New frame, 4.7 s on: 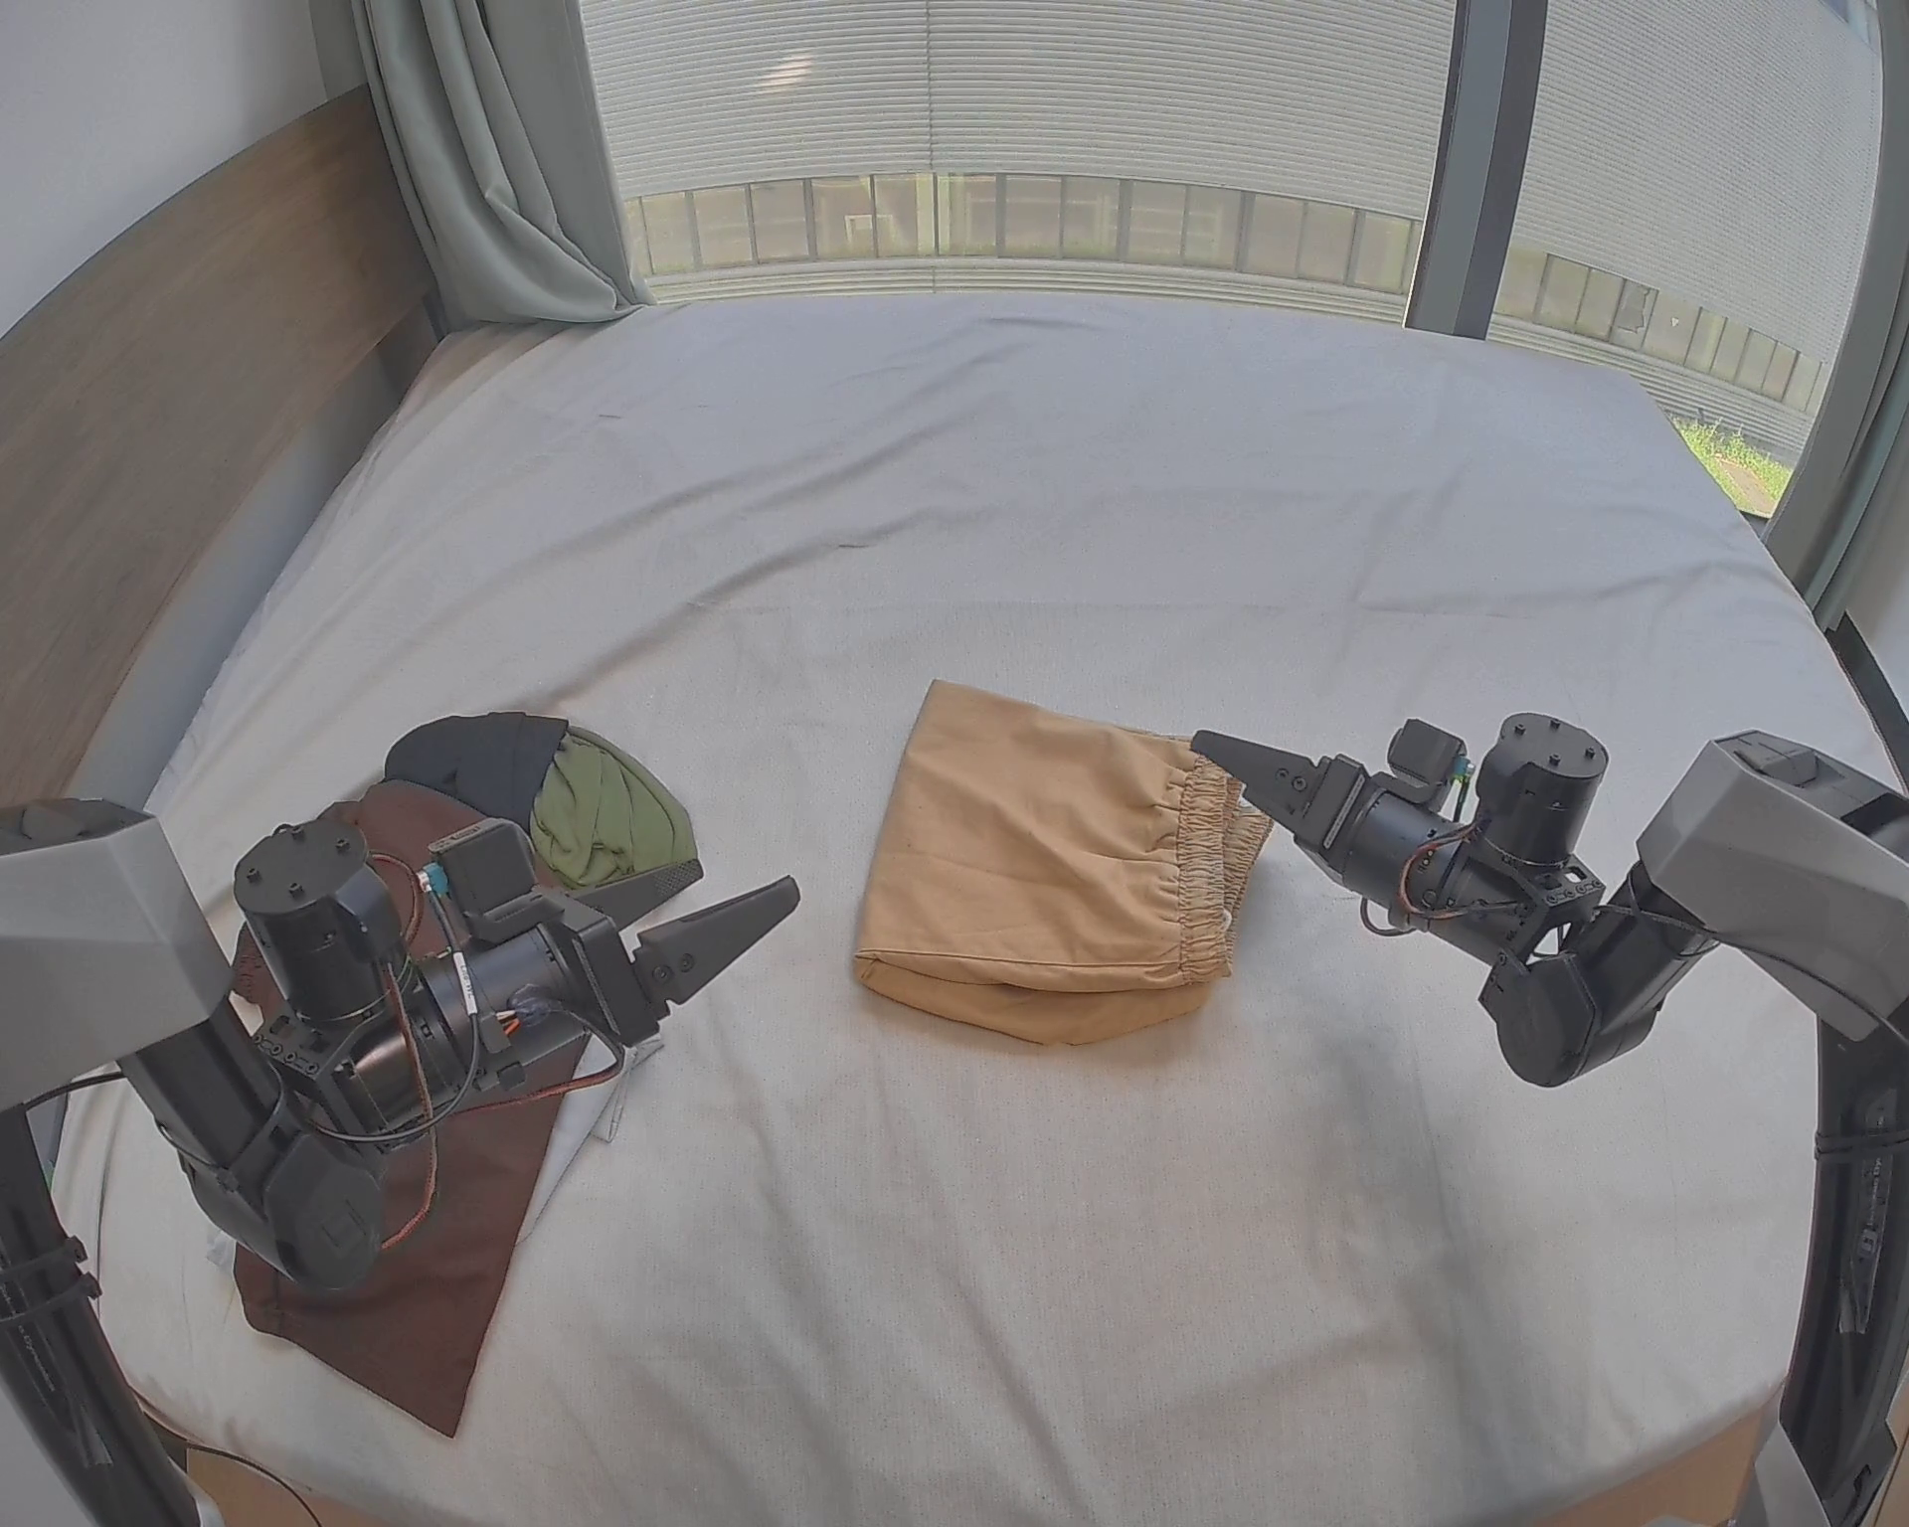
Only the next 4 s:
robot's left gripper: (699, 872)/(792, 896) (698, 870)/(790, 894) (700, 876)/(791, 901) (700, 868)/(792, 895) (715, 844)/(812, 915) (651, 886)/(769, 1065) (434, 904)/(517, 1163) (227, 1063)/(307, 1275) (197, 1305)/(322, 1421)
robot's right gripper: (1201, 736)/(1251, 784) (1126, 781)/(1183, 818) (1114, 860)/(1176, 885) (1137, 750)/(1201, 782) (1324, 772)/(1406, 758) (1637, 806)/(1716, 742) (1824, 1027)/(1886, 892) (1823, 1266)/(1905, 1129) (1779, 1293)/(1879, 1195)

